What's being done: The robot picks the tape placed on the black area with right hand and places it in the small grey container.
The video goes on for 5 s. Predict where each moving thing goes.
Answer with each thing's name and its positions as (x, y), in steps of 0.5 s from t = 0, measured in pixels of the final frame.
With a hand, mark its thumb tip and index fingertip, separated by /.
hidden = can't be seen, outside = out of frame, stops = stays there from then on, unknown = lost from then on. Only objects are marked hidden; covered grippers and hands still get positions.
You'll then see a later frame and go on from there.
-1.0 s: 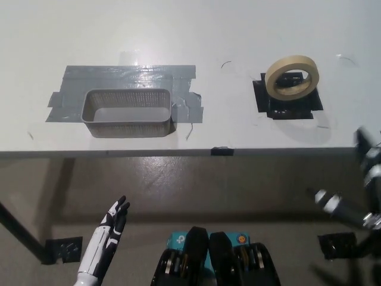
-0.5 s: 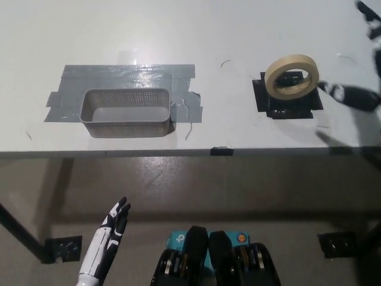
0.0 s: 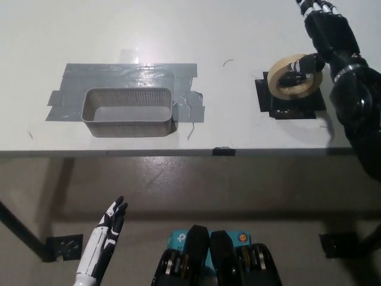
beige masking tape roll: (292, 77) (292, 77) (292, 77) (294, 79) (283, 78) (213, 75) (144, 89) (131, 94) (134, 88) (124, 97) (124, 100)
left robot hand: (121, 217)/(122, 197) (121, 215)/(122, 194) (121, 214)/(123, 193) (121, 214)/(123, 193) (121, 214)/(123, 193) (124, 218)/(126, 197) (131, 221)/(132, 199) (136, 219)/(139, 196) (144, 220)/(146, 197) (147, 221)/(150, 197) (149, 222)/(151, 197)
right robot hand: (288, 67)/(296, 0) (290, 78)/(286, 14) (289, 89)/(281, 33) (290, 83)/(281, 50) (280, 75)/(268, 52) (210, 69)/(193, 44) (139, 79)/(118, 54) (125, 83)/(103, 59) (133, 78)/(101, 37) (139, 100)/(112, 51) (150, 105)/(125, 49)

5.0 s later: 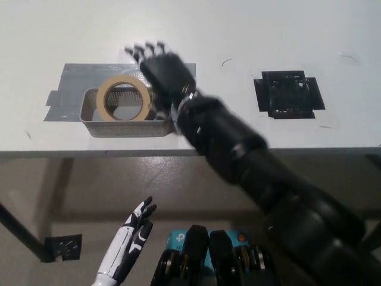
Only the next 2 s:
left robot hand: (149, 222)/(151, 197) (148, 223)/(150, 199) (147, 224)/(148, 202) (138, 221)/(139, 200) (129, 224)/(131, 203)
right robot hand: (151, 105)/(126, 49) (188, 92)/(177, 21) (236, 196)/(243, 127) (259, 242)/(278, 181) (260, 258)/(282, 198)

